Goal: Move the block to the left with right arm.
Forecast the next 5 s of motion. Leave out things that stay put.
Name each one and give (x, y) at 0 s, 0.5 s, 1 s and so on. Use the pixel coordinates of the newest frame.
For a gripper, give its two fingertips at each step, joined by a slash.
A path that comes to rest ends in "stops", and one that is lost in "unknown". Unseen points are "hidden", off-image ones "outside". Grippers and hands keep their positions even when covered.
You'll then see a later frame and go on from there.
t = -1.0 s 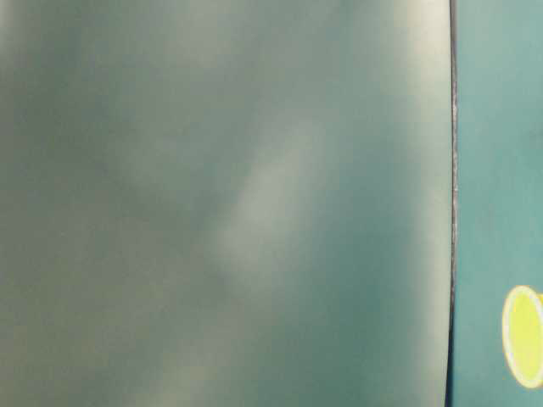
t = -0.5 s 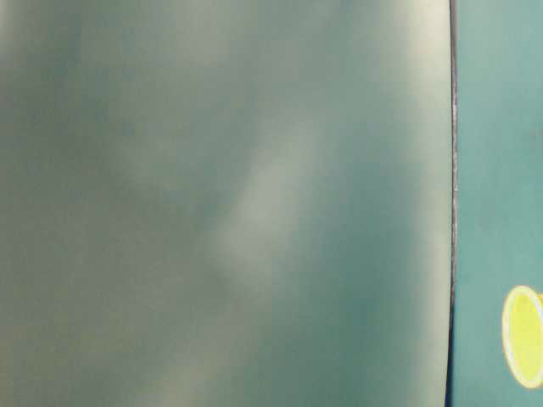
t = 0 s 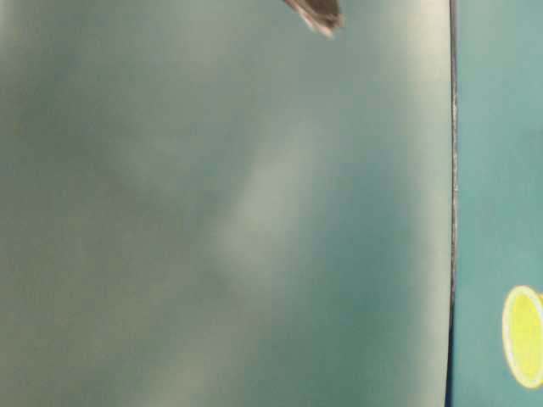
orange block: hidden hidden hidden hidden hidden (346, 292) (316, 376) hidden hidden hidden hidden
black robot gripper: (341, 25)/(331, 36) (468, 95)/(445, 107) outside outside outside (350, 287)/(343, 288) (322, 373)/(311, 373) outside outside outside outside

